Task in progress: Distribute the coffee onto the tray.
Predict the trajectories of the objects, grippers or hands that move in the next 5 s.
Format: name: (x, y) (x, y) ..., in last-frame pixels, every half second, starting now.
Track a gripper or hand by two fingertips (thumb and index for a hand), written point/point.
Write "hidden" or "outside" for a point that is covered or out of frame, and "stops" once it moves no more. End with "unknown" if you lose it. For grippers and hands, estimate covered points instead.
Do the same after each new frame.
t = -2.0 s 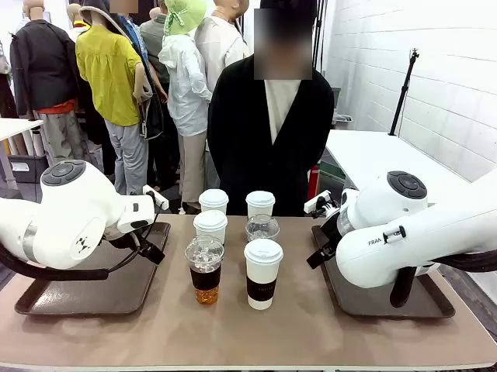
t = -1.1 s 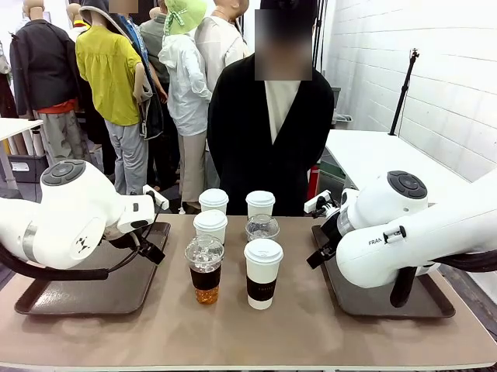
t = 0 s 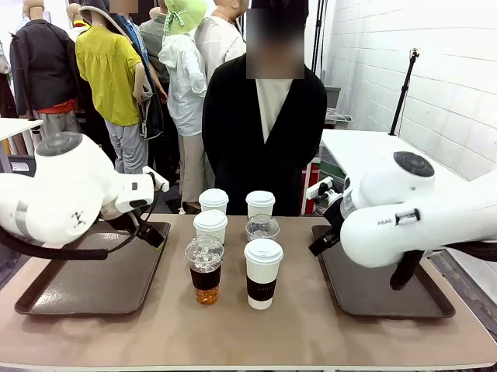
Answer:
white paper coffee cup with dark sleeve: (260, 218) (260, 218) (260, 218) (260, 218) (260, 218) (260, 218) (260, 218) (260, 218) (261, 216) (250, 179) (237, 162)
left gripper: (162, 247)/(158, 236) (158, 225)/(158, 211) (154, 208)/(158, 195) (148, 204)/(150, 192) (141, 202)/(140, 190) (140, 208)/(139, 193) (138, 213)/(139, 196) stops
right gripper: (311, 255)/(313, 243) (323, 231)/(324, 218) (331, 216)/(331, 202) (333, 213)/(333, 199) (331, 209)/(333, 196) (332, 211)/(335, 195) (333, 214)/(337, 194) (334, 215)/(338, 194) (334, 215)/(338, 194) (334, 215)/(338, 194) (341, 212)/(342, 191)
hand on the right: outside outside outside outside outside outside (280, 190)/(288, 198) (271, 209)/(277, 225) (251, 213)/(271, 222) (242, 180)/(254, 187) (231, 164)/(237, 170)

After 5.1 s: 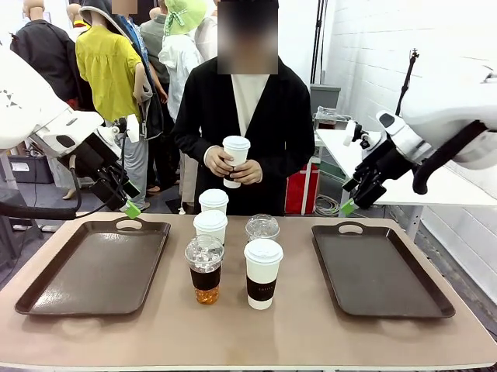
white paper coffee cup with dark sleeve: (235, 161) (182, 174) (130, 187) (92, 210) (89, 215) stops
right gripper: (342, 212)/(344, 190) (346, 217)/(343, 196) (350, 222)/(342, 202) (339, 227)/(334, 207) (333, 233)/(328, 213) (324, 242)/(319, 223) (319, 246)/(313, 227) (311, 250)/(303, 232) (300, 249)/(293, 233) (292, 246)/(286, 230) (290, 247)/(285, 231)
hand on the left: (233, 159)/(232, 170) (189, 172)/(178, 180) (144, 186)/(124, 191) (107, 208)/(84, 210) (113, 210)/(97, 211) (135, 197)/(136, 207) outside outside outside outside (219, 194)/(198, 206)
hand on the right: (228, 163)/(234, 170) (251, 188)/(257, 193) (274, 212)/(281, 217) (286, 217)/(292, 222) (288, 218)/(294, 223) outside outside outside outside outside outside

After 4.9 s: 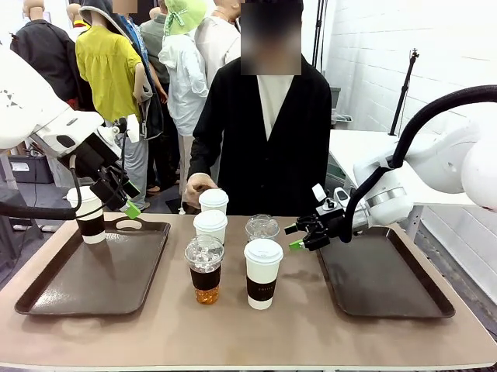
white paper coffee cup with dark sleeve: (214, 216) (214, 216) (208, 211) (181, 196) (141, 204) (130, 214) stops
clear iced coffee cup with dome lid: (262, 243) (262, 243) (262, 243) (262, 243) (261, 243) (260, 243) (262, 243) (259, 242) (260, 240) (277, 231) (309, 220)
right gripper: (290, 247)/(285, 231) (290, 247)/(284, 231) (284, 249)/(279, 233) (279, 251)/(274, 235) (274, 251)/(270, 234) (268, 253)/(264, 236) (261, 256)/(259, 239) (257, 253)/(256, 239) (258, 250)/(257, 238) (275, 240)/(274, 228) (307, 228)/(307, 216)
hand on the left: (217, 191)/(199, 204) (231, 205)/(194, 215) (223, 206)/(193, 213) (196, 190)/(168, 202) (155, 198)/(129, 205) (144, 208)/(119, 212) (143, 202)/(130, 201) (217, 215)/(207, 222) outside outside outside

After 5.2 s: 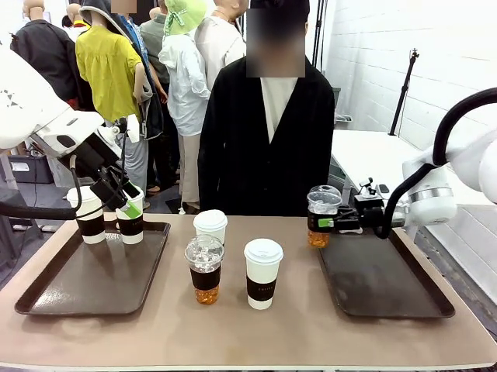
white paper coffee cup with dark sleeve: (211, 239) (211, 239) (211, 239) (211, 239) (210, 233) (181, 209) (116, 204) (76, 228) (75, 234) stops
clear iced coffee cup with dome lid: (322, 215) (330, 223) (338, 230) (343, 234) stops
right gripper: (319, 223)/(320, 212) (327, 231)/(327, 219) (335, 239)/(335, 226) (340, 244)/(339, 231) (342, 245)/(341, 231) (350, 248)/(347, 232) (360, 252)/(357, 238) (365, 256)/(362, 243) (365, 257)/(362, 243) (366, 263)/(361, 248) (360, 274)/(355, 255)
hand on the left: outside outside outside (233, 215)/(204, 223) (230, 215)/(204, 221) (200, 191)/(173, 196) (134, 184)/(102, 186) (94, 208)/(60, 209) (108, 195)/(81, 194) (173, 173)/(160, 176) (231, 196)/(224, 199)

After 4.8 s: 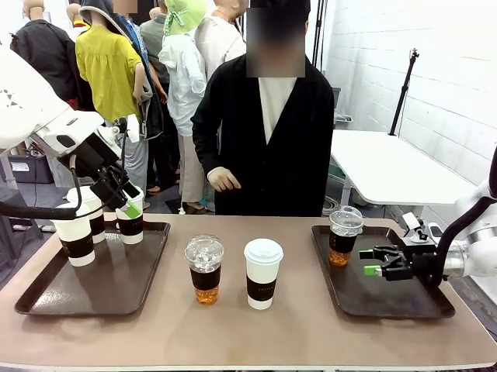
white paper coffee cup with dark sleeve: (262, 273) (262, 273) (262, 273) (262, 273) (262, 273) (262, 273) (263, 272) (264, 251) (254, 213) (228, 184) (198, 184)
right gripper: (364, 271)/(360, 254) (354, 279)/(347, 257) (346, 280)/(337, 257) (341, 281)/(331, 257) (339, 281)/(330, 258) stops
hand on the left: (240, 187)/(231, 188) (218, 211)/(212, 215) (224, 208)/(218, 215) (227, 207)/(222, 215) (235, 203)/(230, 215) (242, 205)/(237, 219) (240, 206)/(235, 220) (236, 205)/(231, 219) (238, 192)/(229, 205) (240, 160)/(225, 170) (212, 158)/(192, 168)
hand on the right: outside outside outside outside outside (258, 253)/(284, 275) (253, 259)/(279, 275) (252, 242)/(274, 255) (245, 204)/(261, 215) (229, 177)/(231, 186) (243, 182)/(245, 191)

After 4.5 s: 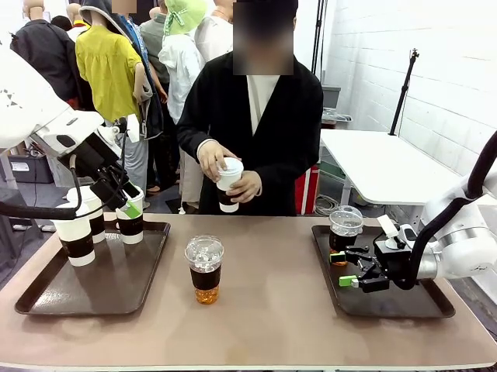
white paper coffee cup with dark sleeve: (228, 184) (198, 184) (168, 184) (126, 218) (118, 232) stops
right gripper: (339, 281)/(330, 258) (338, 283)/(328, 260) (337, 285)/(326, 262) (325, 291)/(318, 267) (299, 295)/(296, 268) (281, 294)/(280, 269) (273, 293)/(273, 269) (266, 293)/(266, 269) (258, 292)/(260, 268) (238, 290)/(241, 266) (225, 288)/(229, 264)
hand on the left: (240, 160)/(225, 170) (212, 158)/(192, 168) (183, 157)/(159, 166) (143, 194)/(117, 196) (136, 205)/(106, 209) (148, 205)/(104, 208) (174, 207)/(146, 211) (201, 209)/(188, 214) (209, 212)/(203, 218) stops
hand on the right: (229, 177)/(231, 186) (243, 182)/(245, 191) (257, 187)/(260, 197) (268, 193)/(271, 202) (272, 195)/(274, 203) (276, 193)/(280, 202) outside outside outside outside outside

